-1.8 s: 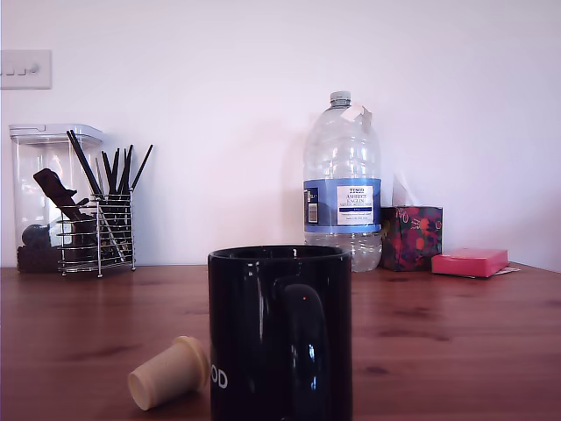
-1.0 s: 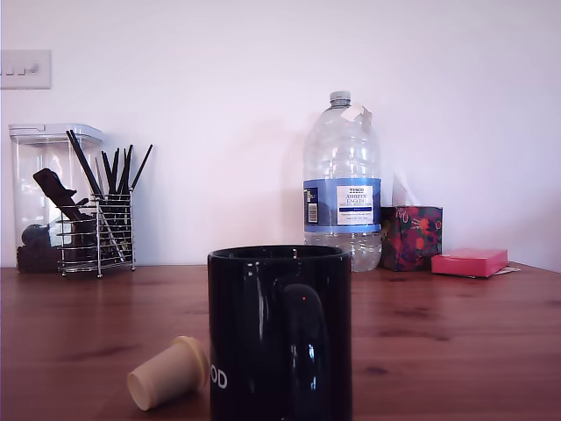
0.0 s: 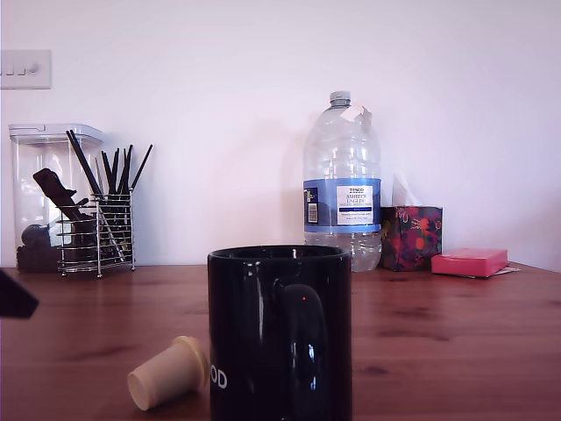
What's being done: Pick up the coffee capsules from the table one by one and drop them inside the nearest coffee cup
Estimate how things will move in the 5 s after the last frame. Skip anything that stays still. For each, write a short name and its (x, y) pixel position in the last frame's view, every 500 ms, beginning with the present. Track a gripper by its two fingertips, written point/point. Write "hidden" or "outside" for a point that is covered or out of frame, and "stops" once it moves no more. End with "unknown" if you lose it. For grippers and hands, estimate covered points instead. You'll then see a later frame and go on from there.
beige coffee capsule: (170, 373) (170, 373) (170, 373) (170, 373) (170, 373) (170, 373) (168, 372) (159, 368) (164, 358) (185, 313) (206, 267)
black robot gripper: (33, 310)/(31, 307) (45, 313)/(43, 311) (68, 317)/(65, 314) (107, 320)/(103, 316) (141, 334)/(136, 325) (170, 363)/(160, 343) (191, 386)/(178, 359) (180, 386)/(173, 366) (183, 376)/(177, 358) (204, 329)/(192, 318) (225, 282)/(208, 278)

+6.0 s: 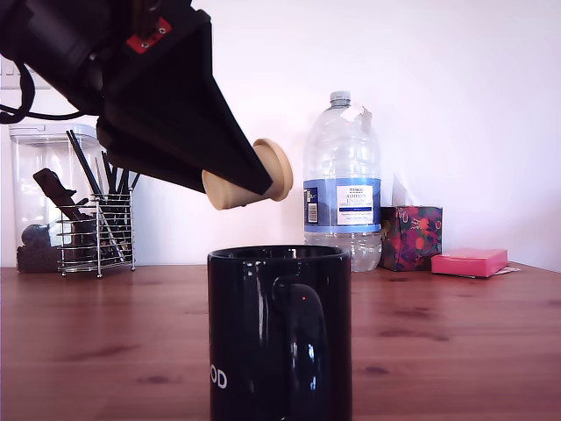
black robot gripper: (266, 188)/(238, 198) (262, 191)/(237, 201) (257, 195)/(235, 203) (221, 151)/(212, 153) (185, 151)/(181, 152) (166, 223)/(161, 221) (180, 271)/(174, 264) (194, 320)/(186, 307) (219, 340)/(208, 326) (252, 317)/(237, 306) (266, 318)/(249, 307)

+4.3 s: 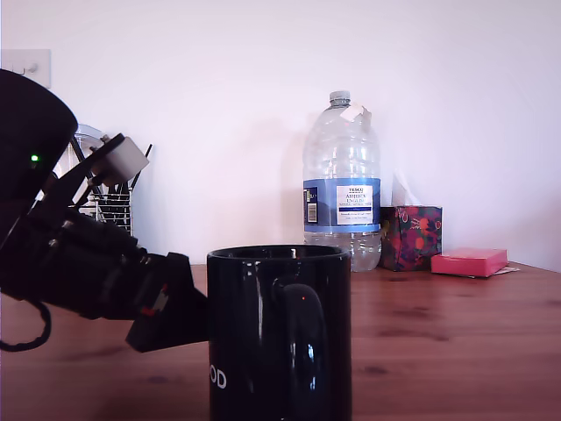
blue coffee capsule: hidden hidden hidden hidden hidden hidden (234, 260) (249, 234) (265, 208) (273, 193) (271, 191)
black coffee mug: (280, 340) (280, 340) (281, 340) (296, 340) stops
black robot gripper: (245, 326)/(230, 314) (264, 303)/(247, 294) (270, 342)/(252, 326) (286, 344)/(265, 328) (276, 340)/(266, 331) (270, 338)/(266, 332) (252, 281)/(247, 278) (270, 259)/(258, 258) (287, 237)/(270, 237) (297, 224)/(275, 225) (291, 223)/(273, 224)

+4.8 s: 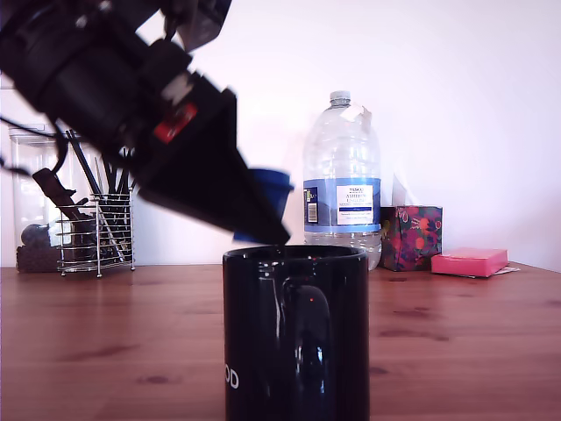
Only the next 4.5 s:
blue coffee capsule: (262, 207) (284, 167) (298, 207) (300, 216) hidden hidden hidden hidden hidden hidden
black robot gripper: (285, 239)/(266, 239) (301, 199)/(283, 203) (314, 247)/(291, 242) (315, 258)/(292, 251) (322, 256)/(287, 252) (328, 207)/(303, 207) (309, 115)/(299, 118) (207, 41)/(202, 43) (101, 55)/(96, 57) outside

